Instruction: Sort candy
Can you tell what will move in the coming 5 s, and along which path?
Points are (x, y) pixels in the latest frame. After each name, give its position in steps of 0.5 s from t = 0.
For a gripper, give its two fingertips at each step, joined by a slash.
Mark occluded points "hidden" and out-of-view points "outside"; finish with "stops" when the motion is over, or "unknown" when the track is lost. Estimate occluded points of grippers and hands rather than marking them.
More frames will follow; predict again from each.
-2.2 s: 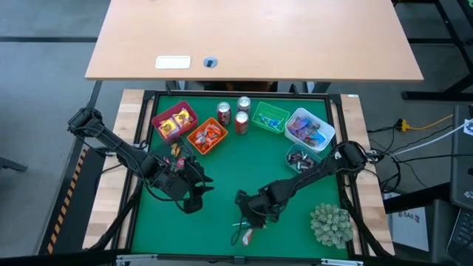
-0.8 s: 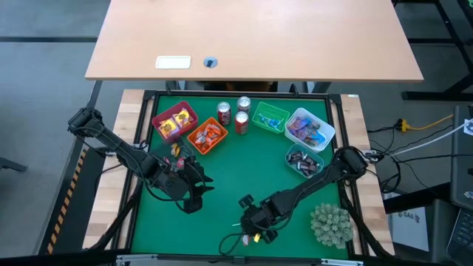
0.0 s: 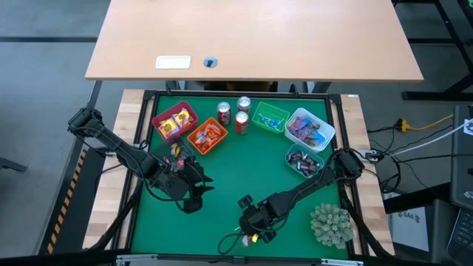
lollipop with white stick: (245, 225) (245, 225) (247, 215) (250, 187) hidden hidden hidden hidden hidden (267, 119) (267, 119)
robot's left gripper: (212, 182)/(213, 188) (213, 182)/(213, 188) (214, 181)/(215, 187) (221, 181)/(221, 187) (225, 164)/(225, 171) (194, 142)/(194, 150) (183, 141)/(182, 147) (176, 140)/(176, 146) (174, 136)/(175, 142) (175, 134)/(176, 140) (185, 147)/(185, 153)
robot's right gripper: (250, 225)/(246, 219) (250, 223)/(248, 221) (254, 217)/(252, 214) (258, 177)/(257, 173) (267, 129)/(268, 125) (273, 116)/(274, 113) (272, 116)/(274, 111) (269, 120)/(272, 112) (246, 144)/(247, 135) (238, 176)/(236, 166) (246, 208)/(241, 197)

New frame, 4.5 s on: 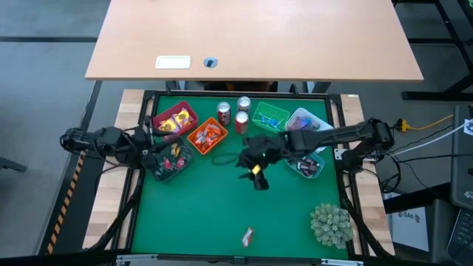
red and white wrapped candy: (248, 236) (248, 236) (248, 236) (247, 237) (247, 237) (238, 224) (218, 190) (208, 168) (207, 155) (205, 141) (206, 136)
robot's left gripper: (175, 134)/(176, 140) (185, 147)/(185, 153) (187, 147)/(186, 153) (188, 145)/(187, 151) stops
robot's right gripper: (238, 176)/(236, 166) (246, 208)/(241, 197) (248, 226)/(242, 217) (253, 243)/(247, 234) (251, 238)/(246, 230) (249, 235)/(249, 234) (227, 202)/(226, 201) (210, 145)/(210, 145) (211, 129)/(211, 129) (210, 130)/(211, 127) (219, 129)/(219, 126)

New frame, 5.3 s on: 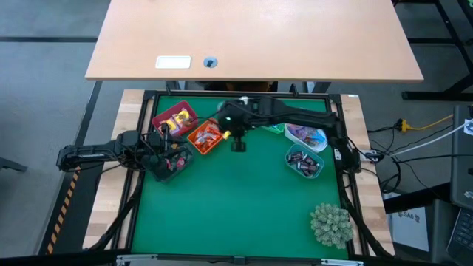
robot's right gripper: (227, 129)/(227, 128) (259, 134)/(259, 134) (295, 134)/(295, 134) (301, 152)/(301, 152) (300, 156)/(300, 156) (296, 156)/(296, 156) (295, 149)/(295, 149) (292, 151)/(292, 151) (292, 150)/(292, 149) (292, 148)/(292, 148) (294, 146)/(294, 145)

